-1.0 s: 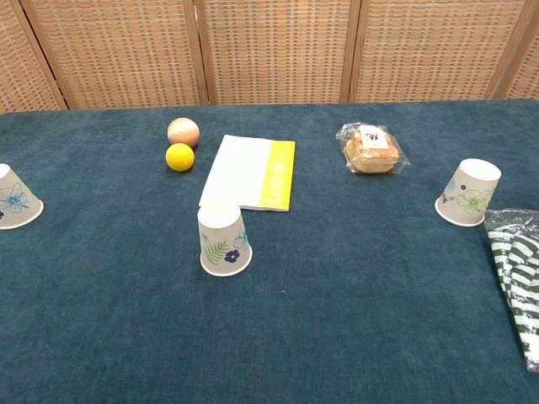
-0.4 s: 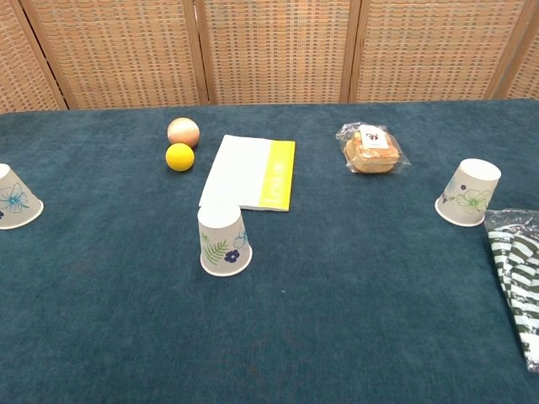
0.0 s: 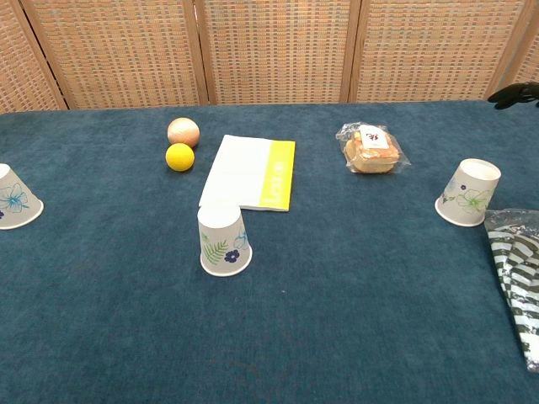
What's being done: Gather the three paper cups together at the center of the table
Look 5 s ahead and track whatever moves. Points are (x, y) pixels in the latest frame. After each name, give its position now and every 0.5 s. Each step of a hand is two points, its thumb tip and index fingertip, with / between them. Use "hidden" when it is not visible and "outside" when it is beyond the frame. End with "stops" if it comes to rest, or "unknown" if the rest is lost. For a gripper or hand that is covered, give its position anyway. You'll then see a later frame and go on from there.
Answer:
paper cup with green flower: (468, 193) (468, 193) (461, 187) (408, 187) (333, 216) (286, 227) stops
left robot hand: outside outside outside outside outside outside outside outside outside (0, 185)/(4, 135) (0, 200)/(6, 158)
right robot hand: (537, 156)/(488, 100) (490, 196)/(456, 143) (474, 189)/(456, 155) (426, 191)/(398, 153) (348, 221)/(318, 182) (296, 231)/(267, 195) (292, 239)/(228, 158) (379, 177)/(307, 83) outside outside outside

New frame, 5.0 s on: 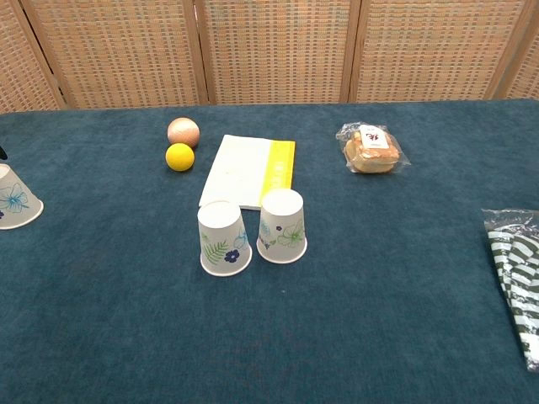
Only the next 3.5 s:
paper cup with blue flower: (8, 198) (6, 195) (33, 146) (117, 108) (237, 168) (248, 177) (255, 183) (255, 183)
left robot hand: (0, 200)/(6, 158) (3, 195)/(11, 169) (26, 151)/(39, 119) (110, 117)/(137, 80) (233, 177)/(262, 142) (245, 187)/(273, 153) (253, 199)/(290, 155) (138, 146)/(178, 58)

